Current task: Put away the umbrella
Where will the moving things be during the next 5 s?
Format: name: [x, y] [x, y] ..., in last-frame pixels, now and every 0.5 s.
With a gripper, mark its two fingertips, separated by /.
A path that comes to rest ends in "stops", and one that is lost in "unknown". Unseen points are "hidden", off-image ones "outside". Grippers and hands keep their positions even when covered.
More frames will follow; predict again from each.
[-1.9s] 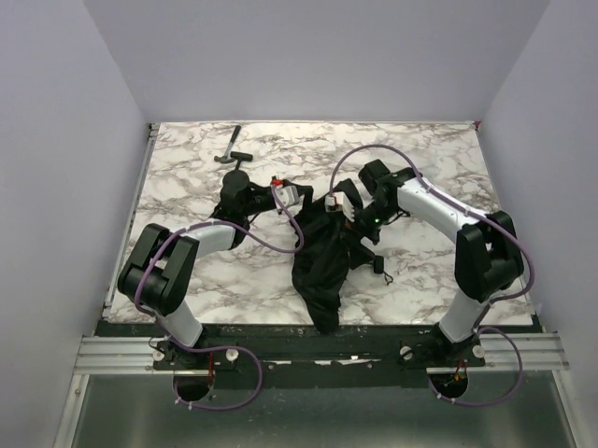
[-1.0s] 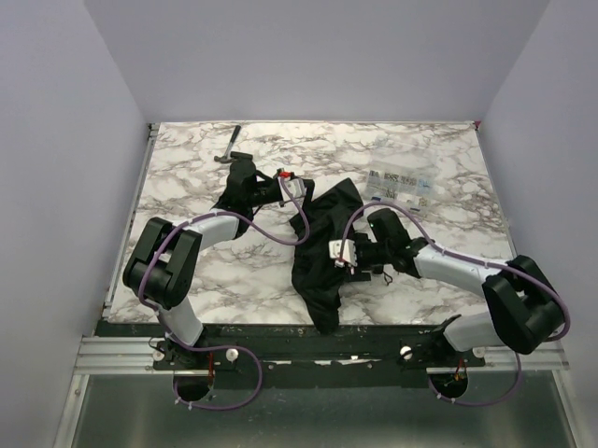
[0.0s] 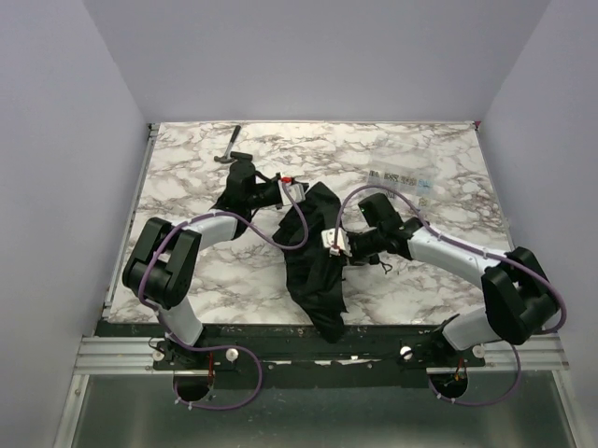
black folding umbrella: [314, 256] [315, 259] [313, 252] [310, 245] [308, 239] [308, 239] [308, 239] [309, 236] [310, 228] [309, 223] [314, 224]
robot's left gripper: [308, 184]/[308, 184] [302, 179]/[302, 180] [308, 175]/[308, 176] [311, 175]/[312, 182] [288, 135]/[300, 164] [269, 142]/[281, 179] [306, 228]/[297, 262] [303, 236]/[296, 261] [300, 237]/[298, 244] [300, 236]/[298, 243] [314, 232]/[314, 239]
robot's right gripper: [334, 263]/[333, 256] [334, 268]/[331, 262] [333, 256]/[331, 252] [324, 259]/[323, 258] [323, 256]/[323, 256] [322, 256]/[322, 256] [323, 257]/[323, 256] [323, 257]/[323, 257] [343, 249]/[342, 242] [361, 230]/[361, 216] [365, 230]/[364, 210]

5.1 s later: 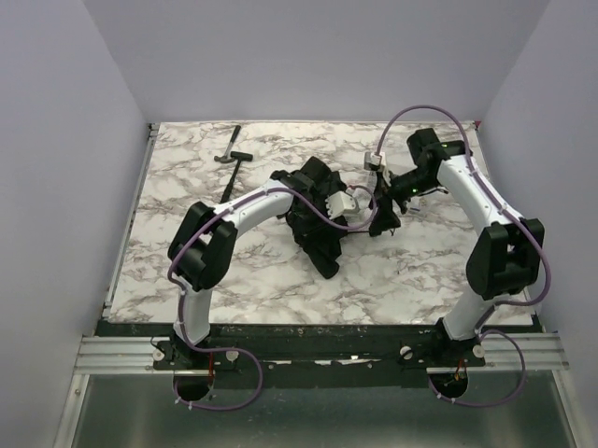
black folding umbrella: [316, 224] [318, 232] [325, 238] [329, 239] [330, 237] [330, 237] [328, 234] [334, 243] [344, 258] [348, 264] [349, 265]
robot's left gripper: [317, 232]/[318, 238] [318, 245]/[323, 250] [317, 239]/[335, 250] [272, 224]/[297, 230] [254, 233]/[273, 218] [255, 219]/[267, 203] [257, 213]/[268, 202] [269, 216]/[279, 209] [281, 193]/[282, 192] [289, 177]/[293, 175] [289, 228]/[295, 225]
robot's right gripper: [369, 228]/[369, 207] [377, 258]/[369, 225] [360, 264]/[345, 231] [336, 269]/[316, 240] [328, 256]/[310, 228] [325, 255]/[309, 226] [320, 249]/[312, 234] [328, 266]/[324, 261] [340, 283]/[337, 279] stops

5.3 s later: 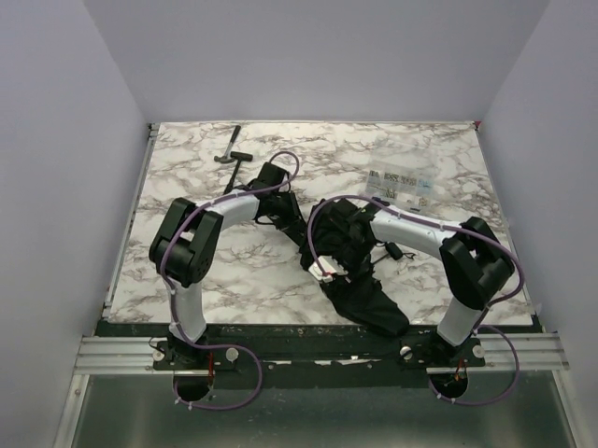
robot's left gripper: [306, 230]/[308, 229] [325, 258]/[326, 258] [329, 260]/[331, 259] [328, 261]/[329, 260] [311, 240]/[318, 237] [292, 246]/[296, 244] [312, 234]/[314, 233] [284, 214]/[293, 211] [264, 214]/[283, 219] [320, 275]/[323, 312] [359, 286]/[359, 290]
robot's right gripper: [342, 286]/[339, 282] [334, 272]/[329, 265] [338, 274]/[320, 250] [337, 274]/[321, 252] [333, 270]/[327, 263] [332, 271]/[327, 266] [325, 277]/[321, 272] [327, 276]/[324, 272] [335, 258]/[334, 254] stops

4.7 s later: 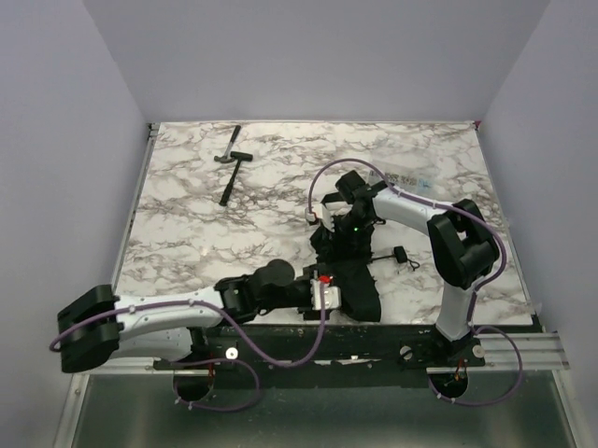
black folding umbrella: [347, 257] [347, 255] [347, 246] [347, 245] [348, 244] [349, 243] [356, 245] [355, 251] [349, 256] stops
robot's left gripper: [335, 279]/[337, 305] [348, 302]/[348, 302] [347, 274]/[347, 275] [345, 273]/[345, 273] [339, 272]/[339, 272] [327, 270]/[328, 270] [322, 261]/[322, 262] [329, 267]/[329, 268] [327, 278]/[337, 289] [270, 259]/[293, 270] [287, 256]/[307, 260]
robot's right gripper: [333, 258]/[333, 254] [333, 258]/[333, 255] [334, 259]/[333, 253] [336, 260]/[332, 242] [340, 263]/[335, 243] [337, 260]/[333, 239] [341, 266]/[340, 245] [336, 261]/[340, 246] [338, 271]/[333, 258] [340, 278]/[330, 266] [340, 279]/[330, 268]

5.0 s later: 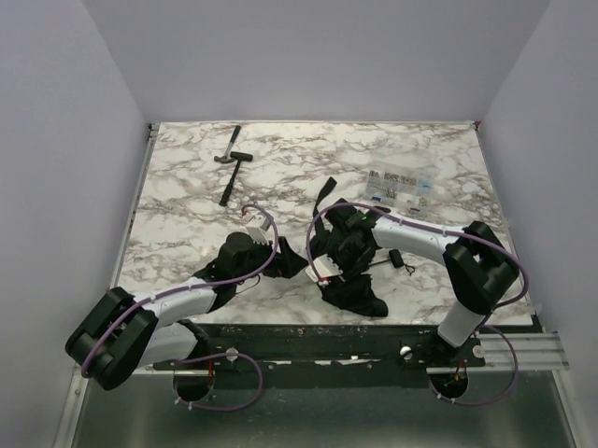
black folding umbrella: [347, 259] [349, 263] [351, 266] [354, 269] [355, 271] [352, 269] [349, 268] [348, 267] [348, 266] [352, 263] [357, 263]
robot's left gripper: [287, 256]/[307, 260] [297, 261]/[314, 265] [304, 256]/[319, 272] [324, 249]/[327, 251] [333, 279]/[335, 281] [307, 279]/[318, 291] [316, 278]/[325, 307] [319, 274]/[331, 307] [319, 267]/[332, 298] [326, 265]/[337, 286] [334, 272]/[336, 276]
robot's right gripper: [340, 279]/[330, 268] [344, 284]/[332, 272] [345, 287]/[332, 274] [345, 288]/[333, 276] [347, 292]/[336, 278] [343, 287]/[334, 274] [340, 277]/[333, 264] [341, 277]/[333, 263] [342, 277]/[334, 263] [345, 276]/[335, 261] [348, 273]/[337, 249]

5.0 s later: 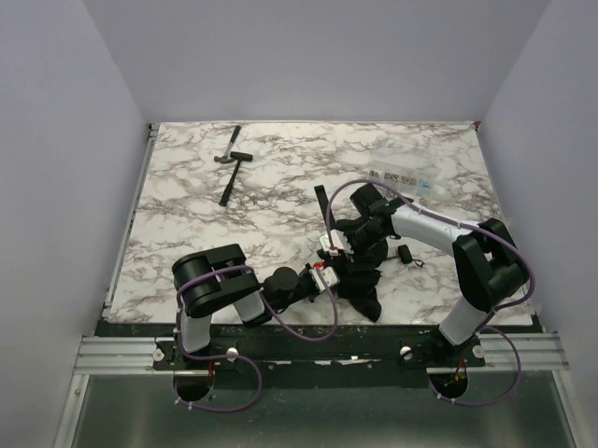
black folding umbrella: [357, 263] [358, 262] [359, 260] [358, 258] [353, 255] [349, 255] [344, 258] [341, 259] [344, 257] [353, 254] [356, 247]
robot's left gripper: [334, 272]/[336, 276] [338, 272]/[339, 276] [339, 271]/[341, 275] [338, 271]/[339, 275] [308, 268]/[325, 295] [314, 277]/[325, 310] [327, 266]/[338, 298] [330, 256]/[339, 282] [338, 271]/[341, 277] [343, 266]/[345, 271] [348, 261]/[350, 265]
robot's right gripper: [348, 274]/[337, 249] [348, 274]/[338, 245] [357, 289]/[352, 256] [353, 275]/[350, 253] [350, 270]/[346, 262] [345, 275]/[341, 266] [340, 276]/[337, 268] [340, 276]/[337, 268] [347, 283]/[339, 266] [365, 267]/[357, 244] [366, 272]/[357, 238]

